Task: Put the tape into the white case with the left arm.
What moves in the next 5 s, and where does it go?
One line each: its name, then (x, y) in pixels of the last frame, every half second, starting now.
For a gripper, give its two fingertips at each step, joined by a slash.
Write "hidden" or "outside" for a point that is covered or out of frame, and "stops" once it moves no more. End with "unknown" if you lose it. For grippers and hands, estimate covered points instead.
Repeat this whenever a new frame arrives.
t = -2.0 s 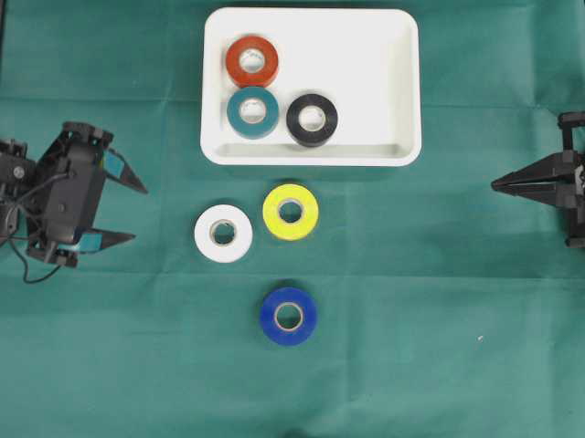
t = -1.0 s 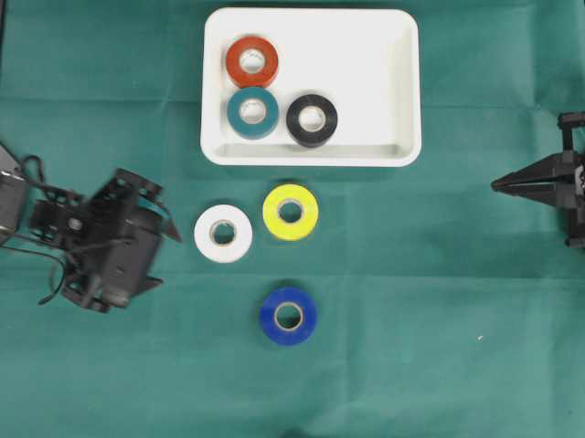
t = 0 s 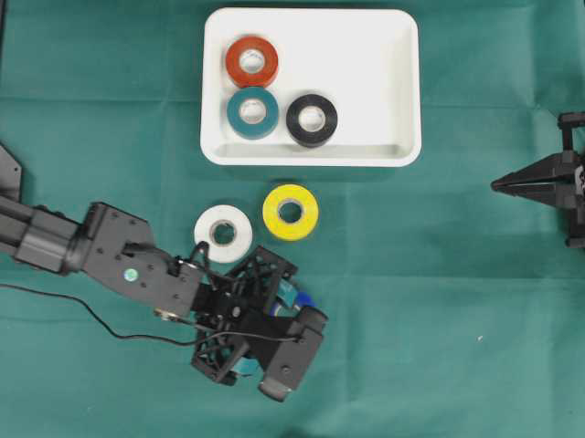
blue tape roll: (288, 316) (288, 316) (288, 316) (288, 316) (283, 316) (279, 291) (284, 195) (290, 120) (295, 68) (305, 63) (308, 64)
left gripper: (308, 311)/(278, 365) (304, 313)/(279, 358) (300, 315)/(280, 352) (296, 317)/(281, 345) (289, 320)/(273, 348) (286, 296)/(271, 323) (293, 199)/(285, 226) (299, 123)/(296, 150) (304, 70)/(303, 95) (311, 64)/(310, 89) (314, 47)/(312, 97)

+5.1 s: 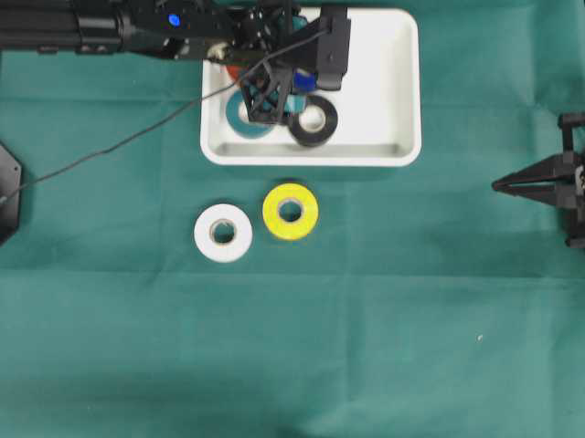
left gripper: (314, 44)/(313, 99) (295, 57)/(292, 120) (239, 105)/(234, 160) (174, 147)/(171, 190) (140, 152)/(138, 195) (116, 161)/(112, 205) (130, 184)/(120, 226) (148, 201)/(137, 242) (198, 235)/(182, 276) (223, 227)/(202, 279) (233, 220)/(215, 273)

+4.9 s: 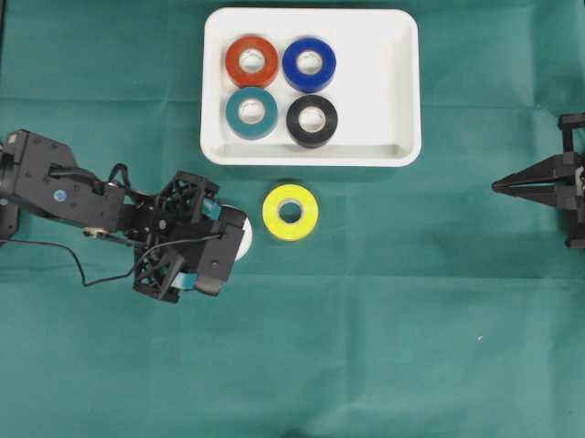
white tape roll: (223, 234) (223, 234) (225, 234) (230, 215) (245, 192) (303, 148) (345, 119) (359, 116) (368, 114) stops
left gripper: (232, 221)/(215, 273) (234, 219)/(217, 272) (230, 236)/(220, 263) (234, 219)/(226, 246) (249, 196)/(242, 224) (311, 151)/(304, 179) (355, 117)/(348, 150) (369, 102)/(360, 147) (363, 96)/(352, 151) (317, 104)/(306, 164) (265, 119)/(254, 179)

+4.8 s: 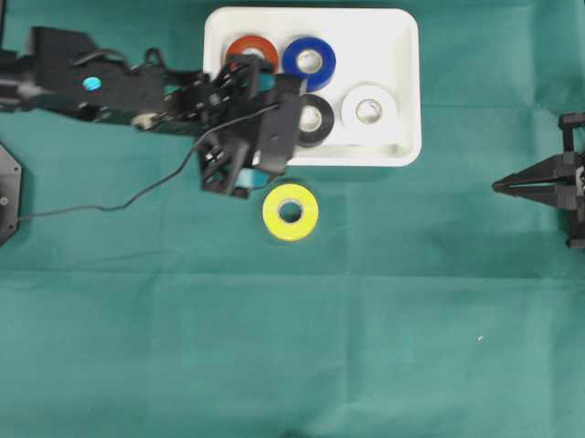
left gripper: (287, 109)/(276, 173) (220, 139)/(209, 189) (179, 154)/(169, 203) (154, 159)/(145, 210) (144, 165)/(135, 217) (176, 182)/(165, 233) (241, 208)/(226, 258) (276, 203)/(260, 257) (298, 199)/(281, 255) (297, 202)/(284, 248) (293, 208)/(284, 235)

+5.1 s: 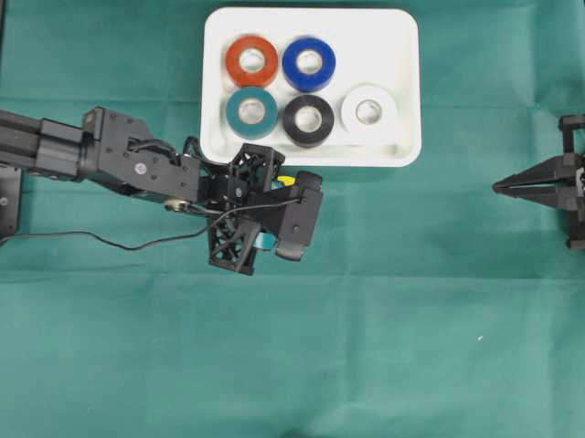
yellow tape roll: (286, 203) (281, 194) (316, 100) (354, 68) (363, 66) (365, 73) stops
left gripper: (292, 207)/(283, 234) (286, 197)/(278, 226) (323, 106)/(319, 133) (363, 74)/(360, 100) (369, 69)/(366, 95) (372, 44)/(367, 111) (332, 84)/(325, 151) (274, 113)/(269, 177) (223, 126)/(219, 181) (179, 134)/(177, 184) (147, 136)/(146, 186)

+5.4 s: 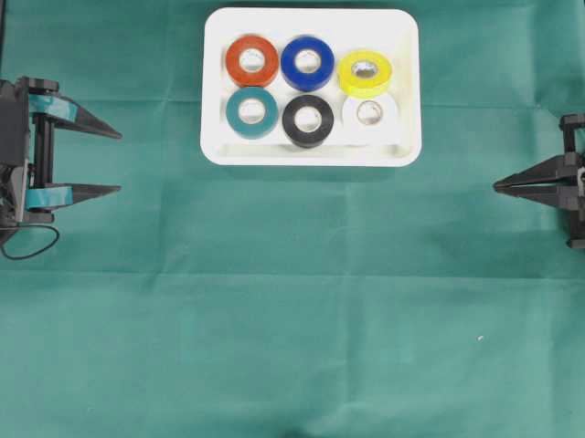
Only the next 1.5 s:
left gripper: (122, 137)/(121, 188) (112, 133)/(111, 186) (95, 136)/(96, 188) (91, 136)/(92, 188)

